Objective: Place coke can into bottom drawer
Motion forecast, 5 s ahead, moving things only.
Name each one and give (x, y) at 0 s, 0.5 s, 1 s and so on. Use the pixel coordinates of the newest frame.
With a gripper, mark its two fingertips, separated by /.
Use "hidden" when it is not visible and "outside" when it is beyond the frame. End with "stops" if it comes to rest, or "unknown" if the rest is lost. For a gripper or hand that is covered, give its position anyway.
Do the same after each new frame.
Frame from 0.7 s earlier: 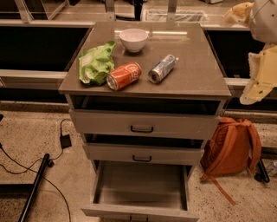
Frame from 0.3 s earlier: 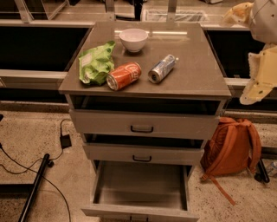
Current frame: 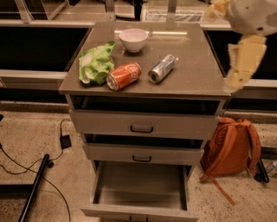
red coke can: (124, 76) (124, 76) (124, 76) (124, 76) (124, 76) (124, 83) (123, 81) (129, 85) (131, 97) (136, 115) (145, 130)
robot gripper with yellow fingers: (204, 20)/(229, 90) (163, 30)/(188, 84) (137, 44)/(160, 88) (124, 58)/(144, 94) (121, 66)/(136, 93) (122, 72)/(131, 90) (122, 70)/(129, 90) (127, 74)/(135, 95) (131, 87)/(139, 108) (137, 105)/(144, 125) (145, 121)/(152, 140)

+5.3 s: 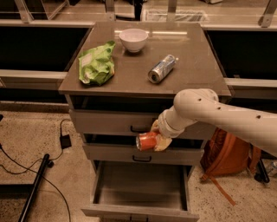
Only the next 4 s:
red coke can: (150, 140) (159, 152) (167, 164) (172, 173) (170, 174) (168, 185) (167, 195) (167, 194) (166, 192)
robot gripper with yellow fingers: (151, 131)/(157, 150) (160, 143)/(164, 162) (169, 155)/(172, 173) (174, 164)/(177, 181) (172, 166)/(175, 183) (171, 177)/(173, 193) (169, 186)/(171, 203) (168, 185)/(170, 202) (168, 182)/(170, 200)

